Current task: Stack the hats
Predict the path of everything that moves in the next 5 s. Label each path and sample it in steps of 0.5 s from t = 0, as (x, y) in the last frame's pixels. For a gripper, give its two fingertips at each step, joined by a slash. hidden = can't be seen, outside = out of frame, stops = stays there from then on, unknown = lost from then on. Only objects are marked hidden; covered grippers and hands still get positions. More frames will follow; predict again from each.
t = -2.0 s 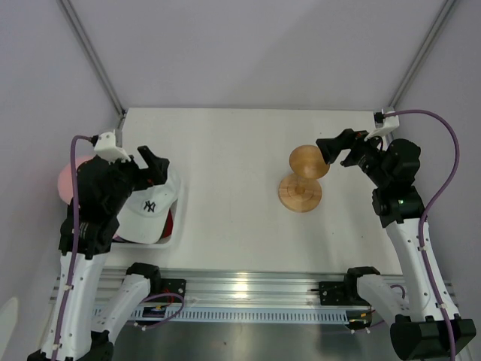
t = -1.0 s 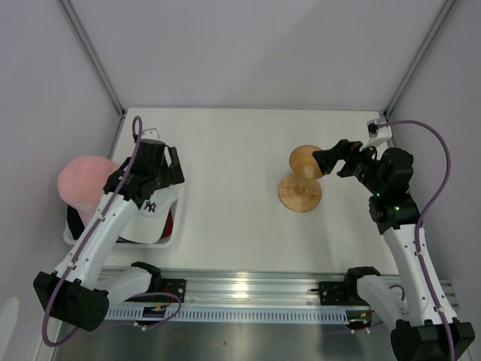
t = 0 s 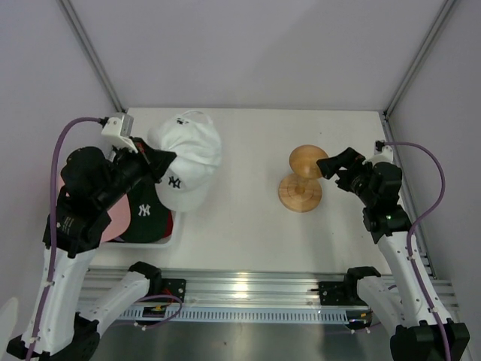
white baseball cap: (186, 159) (259, 155) (321, 151) (313, 161) (306, 173) stops
robot's left gripper: (175, 152)/(175, 152) (257, 144)/(257, 144) (311, 135)/(311, 135) (310, 144)/(310, 144) (304, 146)/(320, 165) (264, 140)/(286, 144) (243, 171)/(265, 170) (223, 164)/(248, 163) (166, 159)/(195, 152) (101, 185)/(126, 163) (68, 199)/(85, 170)
robot's right gripper: (319, 160)/(337, 170) (356, 150)/(376, 166) (363, 158)/(384, 175) (374, 163)/(396, 183) (358, 161)/(380, 179) (348, 159)/(367, 172) (337, 166)/(348, 173) (337, 178)/(337, 178) (331, 180)/(341, 187) (341, 161)/(363, 171) (338, 160)/(359, 170)

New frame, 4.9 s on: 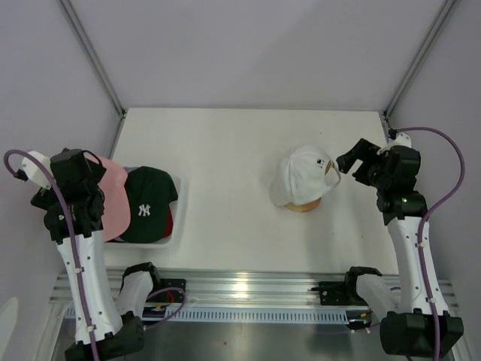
dark green baseball cap: (147, 205) (147, 205) (147, 205) (147, 205) (148, 205) (173, 177) (229, 161) (262, 157) (280, 158) (289, 159) (290, 158)
robot's left gripper: (69, 199)/(87, 170) (70, 193)/(88, 165) (118, 171)/(146, 159) (134, 175)/(163, 171) (142, 179)/(152, 177) (161, 156)/(162, 156) (226, 133)/(226, 133) (265, 135)/(265, 136) (281, 147)/(281, 147) (292, 144)/(292, 145) (294, 145)/(294, 145)
robot's right gripper: (339, 158)/(361, 168) (336, 171)/(350, 177) (334, 183)/(339, 186) (336, 183)/(341, 186) (337, 183)/(342, 186) (337, 183)/(342, 186) (336, 176)/(346, 182) (336, 160)/(354, 171) (335, 147)/(351, 155) (307, 152)/(319, 155) (305, 147)/(309, 148)

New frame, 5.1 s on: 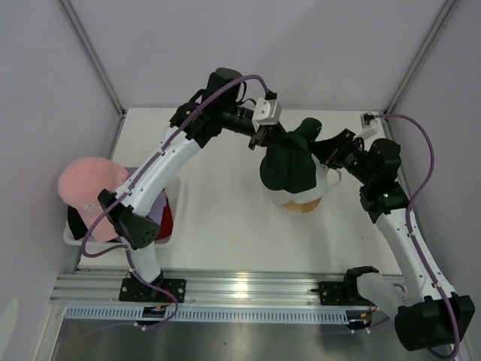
dark green baseball cap: (290, 158) (296, 154) (305, 166) (306, 169) (305, 167) (305, 165) (304, 166) (304, 167) (302, 168) (303, 170) (304, 172)
robot's left gripper: (294, 144)/(294, 145) (289, 138)/(289, 139) (299, 151)/(299, 151) (302, 156)/(302, 158) (297, 147)/(299, 152) (295, 137)/(300, 145) (289, 156)/(291, 160) (295, 156)/(295, 156) (295, 156)/(295, 156) (296, 160)/(296, 160) (294, 167)/(294, 167)
robot's right gripper: (308, 144)/(309, 144) (334, 146)/(334, 146) (343, 171)/(343, 171) (343, 179)/(343, 179) (344, 167)/(344, 167) (344, 162)/(344, 162) (343, 163)/(343, 163) (342, 162)/(342, 162) (341, 160)/(341, 160) (342, 166)/(342, 166) (340, 169)/(341, 170)

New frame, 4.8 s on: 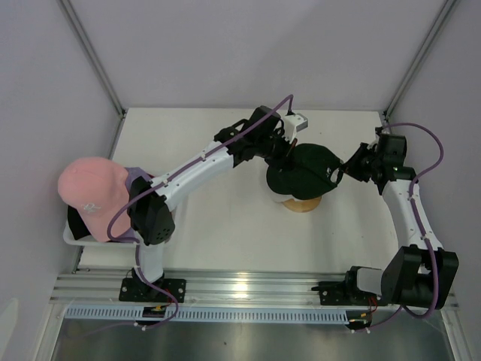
robot's left gripper: (293, 168)/(293, 168) (293, 168)/(293, 168) (267, 159)/(285, 171) (247, 166)/(264, 163) (258, 175)/(267, 164) (265, 180)/(271, 169) (274, 180)/(279, 171) (275, 178)/(275, 178) (271, 187)/(272, 187) (257, 191)/(262, 183) (254, 192)/(259, 183)
robot's right gripper: (341, 168)/(342, 168) (336, 168)/(342, 172) (330, 167)/(339, 171) (329, 170)/(337, 175) (328, 171)/(336, 175) (326, 172)/(334, 176) (325, 173)/(333, 177) (327, 175)/(333, 178) (328, 177)/(334, 180) (325, 179)/(330, 182) (325, 181)/(331, 184)

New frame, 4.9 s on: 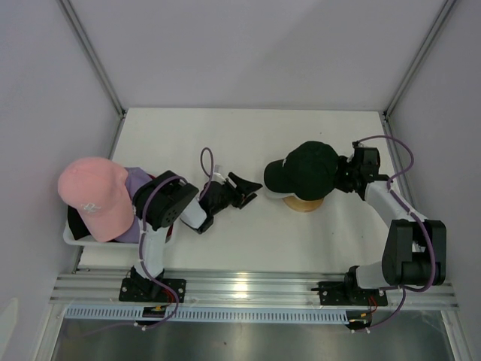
robot's left gripper: (256, 193)/(261, 184) (259, 176)/(263, 168) (262, 173)/(266, 166) (255, 158)/(259, 153) (263, 159)/(266, 154) (265, 162)/(270, 156) (269, 158)/(269, 158) (258, 158)/(258, 158) (260, 162)/(260, 162) (261, 163)/(261, 163) (240, 191)/(240, 191)

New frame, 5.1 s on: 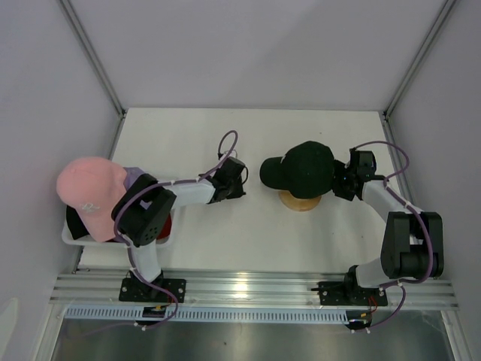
pink baseball cap: (95, 197) (95, 197) (95, 197) (95, 197) (95, 197) (95, 197) (95, 197) (96, 197) (106, 185) (172, 162) (243, 145)
robot's left gripper: (240, 192)/(240, 192) (244, 166)/(244, 166) (229, 155)/(249, 157) (142, 155)/(170, 146) (85, 187)/(111, 165) (68, 199)/(88, 173) (69, 175)/(97, 157) (85, 174)/(102, 165) (100, 167)/(100, 167) (153, 142)/(153, 142) (243, 134)/(243, 134)
robot's right gripper: (321, 186)/(335, 193) (334, 164)/(353, 175) (342, 151)/(362, 162) (323, 138)/(346, 143) (310, 144)/(330, 148) (308, 145)/(328, 149) (305, 143)/(324, 145) (304, 142)/(323, 144) (305, 142)/(325, 144) (308, 138)/(327, 141) (333, 132)/(349, 143)

